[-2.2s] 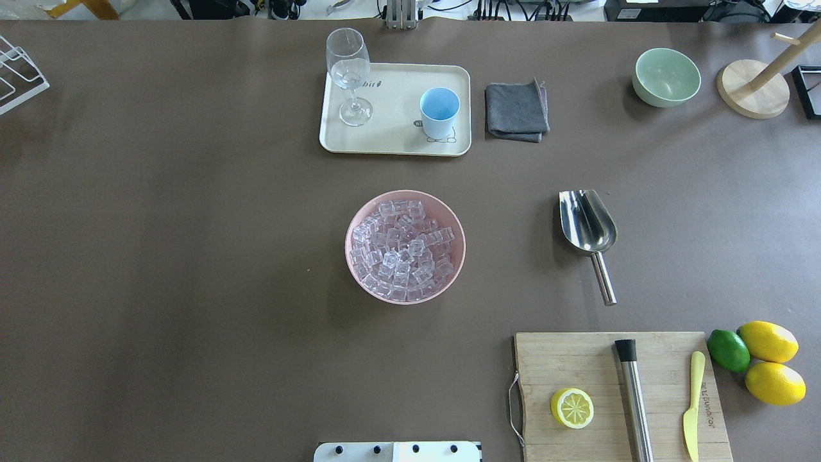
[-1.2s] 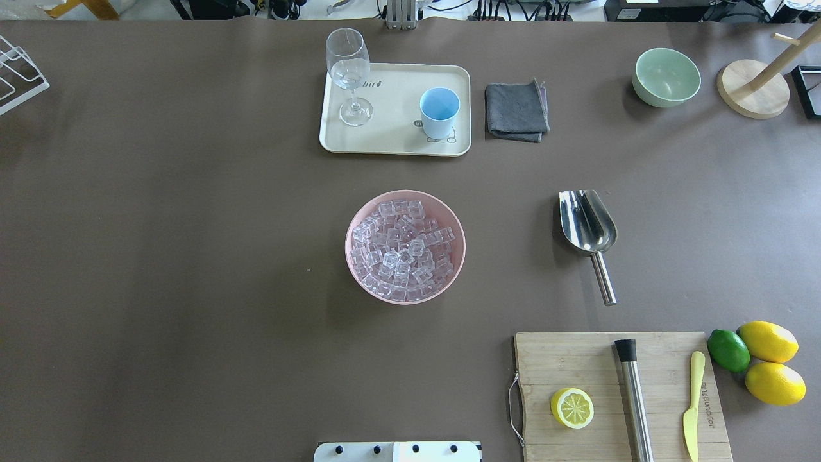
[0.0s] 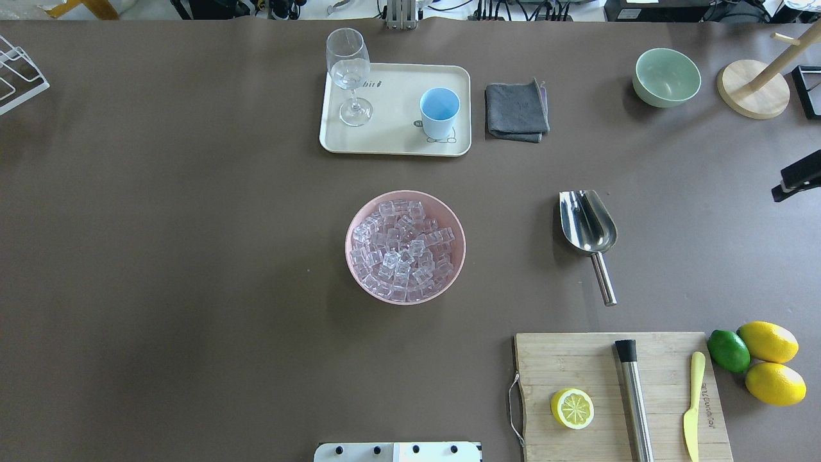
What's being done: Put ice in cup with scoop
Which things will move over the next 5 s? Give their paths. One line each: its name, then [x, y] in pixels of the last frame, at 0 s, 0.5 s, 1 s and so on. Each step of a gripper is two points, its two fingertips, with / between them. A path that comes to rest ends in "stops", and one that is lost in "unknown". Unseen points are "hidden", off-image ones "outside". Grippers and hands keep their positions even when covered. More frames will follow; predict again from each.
metal scoop: [590, 234] [590, 234] [590, 234] [590, 234] [590, 234] [590, 234] [591, 234] [596, 227] [618, 186] [636, 168] [646, 172]
robot's left gripper: outside outside outside [44, 177]/[67, 212] [134, 195]/[145, 239] [173, 204]/[181, 251] [228, 229]/[229, 277] [261, 236]/[262, 284] [285, 230]/[287, 278] [308, 230]/[310, 277] [324, 230]/[325, 277]
robot's right gripper: [773, 197]/outside [642, 227]/[695, 225] [587, 279]/[637, 274] [580, 286]/[627, 282] [580, 287]/[623, 285] [581, 288]/[620, 287] [593, 290]/[604, 289] [593, 289]/[604, 289] [630, 248]/[641, 245] [661, 227]/[671, 222] [706, 221]/[714, 212]

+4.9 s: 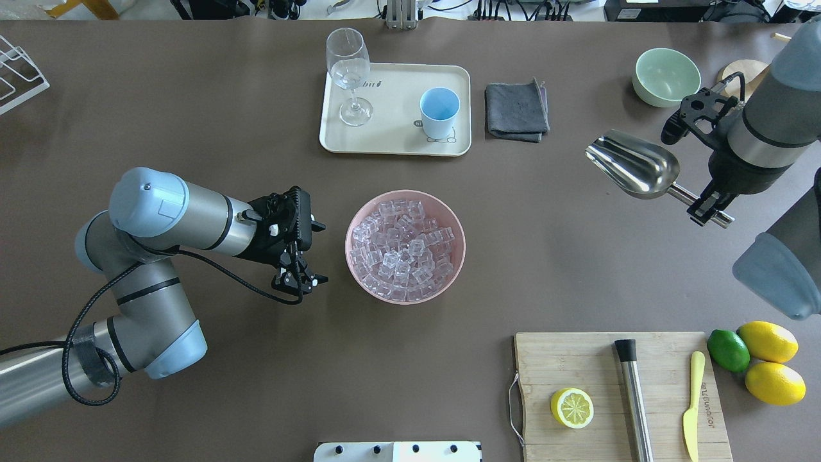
metal scoop: [645, 171] [648, 178] [634, 184] [580, 207] [543, 226] [513, 239] [489, 241] [471, 245] [459, 252] [449, 254] [442, 254]
robot's left gripper: [321, 231]/[322, 278] [334, 231]/[335, 278] [337, 229]/[339, 276] stops
robot's right gripper: [697, 221]/[705, 213] [722, 210]/[727, 199] [714, 207]/[717, 195] [666, 229]/[669, 216] [603, 237]/[607, 223] [570, 237]/[574, 223] [549, 234]/[552, 220] [528, 242]/[530, 228] [516, 253]/[518, 239] [507, 255]/[509, 241] [499, 252]/[501, 240]

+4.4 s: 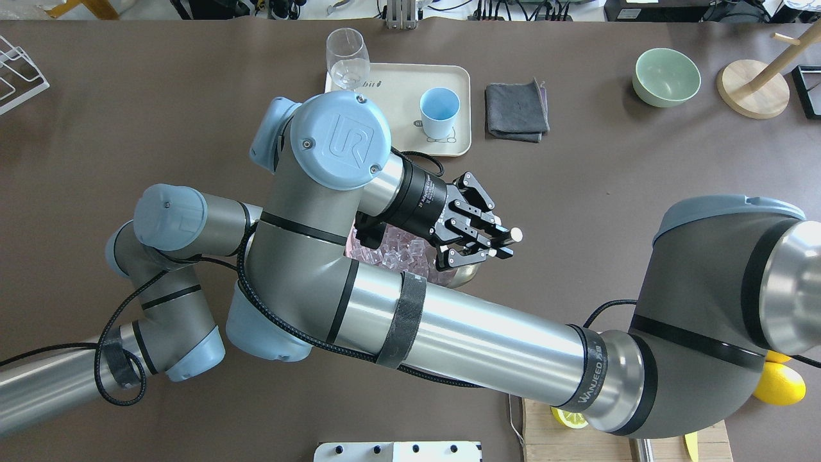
metal scoop: [452, 254] [444, 254] [436, 254] [434, 254] [443, 259] [451, 269] [450, 275] [448, 280] [448, 287] [433, 290] [430, 287]
pink bowl of ice: [405, 246] [405, 245] [404, 245] [404, 244] [412, 247] [423, 255] [421, 261] [419, 267] [418, 276] [406, 277] [401, 278]
clear ice cube: hidden hidden hidden hidden hidden [377, 266] [375, 273] [374, 280] [372, 288] [355, 296] [344, 310]
cluster of clear ice cubes: [403, 254] [400, 254] [398, 253] [396, 253] hidden [408, 265] [406, 272] [405, 279] [408, 287] stops
robot's right gripper: [510, 255]/[512, 242] [502, 253]/[504, 240] [490, 249]/[491, 236] [493, 247]/[494, 235] [515, 249]/[514, 237] [529, 254]/[528, 242] [521, 256]/[519, 245] [512, 265]/[510, 253] [508, 281]/[505, 271] [502, 284]/[499, 274] [499, 283]/[496, 272]

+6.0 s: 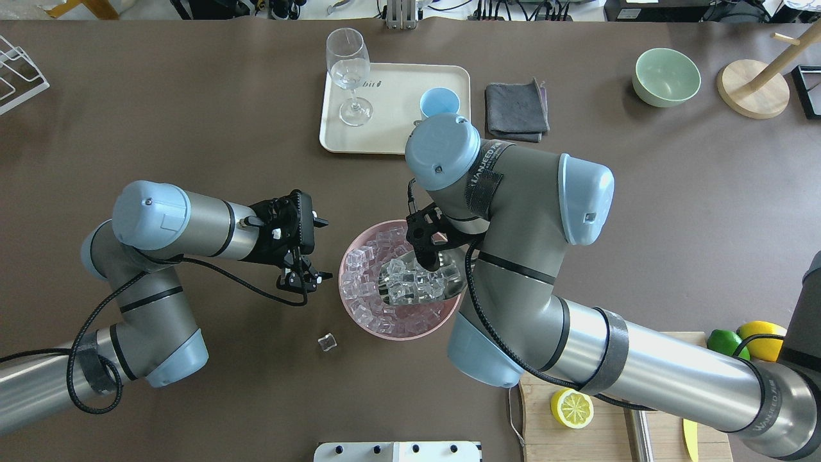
metal scoop: [434, 277] [443, 250] [449, 212] [466, 173] [476, 154] [482, 143] [489, 131] [487, 123] [451, 100] [432, 99] [436, 110]
cluster of clear ice cubes: [416, 280] [422, 255] [427, 210] [452, 165] [465, 143] [473, 131] [481, 118] [480, 110] [445, 85] [427, 84] [432, 95]
robot's left gripper: [324, 227]/[327, 274] [312, 228]/[315, 276] [264, 220]/[266, 268] [193, 205]/[198, 252] [93, 192]/[110, 230] [29, 182]/[55, 213] outside outside outside outside outside
robot's right gripper: [510, 264]/[506, 253] [519, 249]/[515, 238] [521, 240]/[522, 228] [518, 231]/[525, 222] [511, 215]/[522, 210] [504, 209]/[517, 207] [496, 207]/[508, 205] [495, 200]/[508, 198] [450, 171]/[462, 172] [425, 165]/[437, 167] [428, 172]/[440, 175]

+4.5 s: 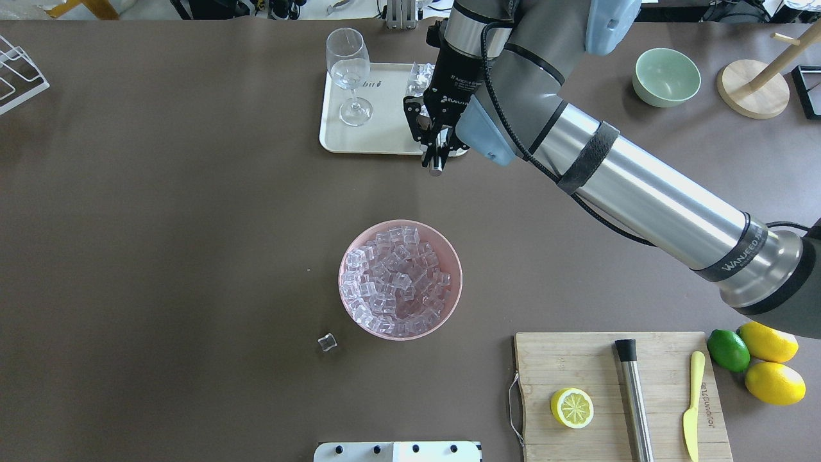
metal scoop: [432, 99] [436, 109] [436, 115] [437, 118] [436, 118] [434, 118] [436, 119] [437, 119] [464, 127] [520, 162] [569, 214]
cluster of clear ice cubes: [427, 83] [432, 95] [434, 100] stops
robot's right gripper: [425, 165]/[437, 167] [428, 172]/[440, 175] [428, 172]/[440, 176] [428, 168]/[439, 173] [424, 165]/[436, 171] [423, 165]/[434, 171] [424, 165]/[435, 172] [425, 165]/[437, 171] [441, 173]/[453, 179] [520, 222]/[532, 224] [574, 290]/[586, 291]

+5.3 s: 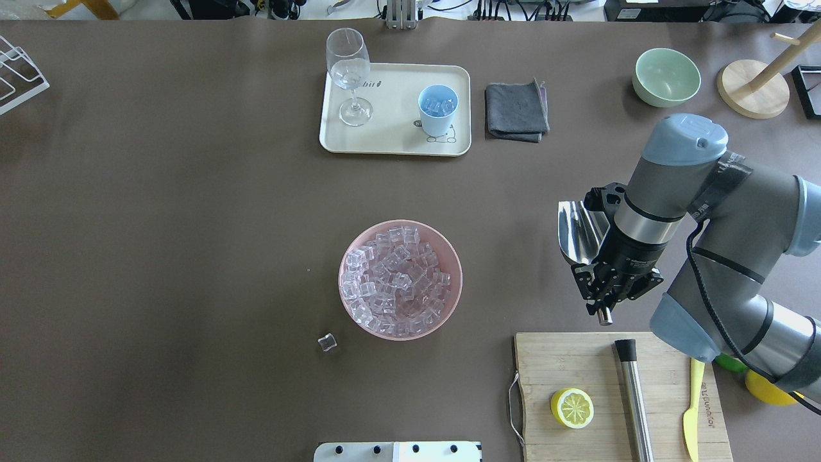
metal scoop: [586, 245] [590, 245] [594, 238] [594, 228] [592, 221] [588, 220] stops
robot's right gripper: [590, 312]/[602, 312] [596, 311]/[608, 310] [602, 303]/[614, 302] [601, 290]/[612, 289] [596, 283]/[607, 283] [593, 282]/[604, 282] [586, 280]/[597, 279] [577, 278]/[604, 277] [567, 271]/[614, 270] [610, 245]/[658, 242] [709, 222]/[757, 213]

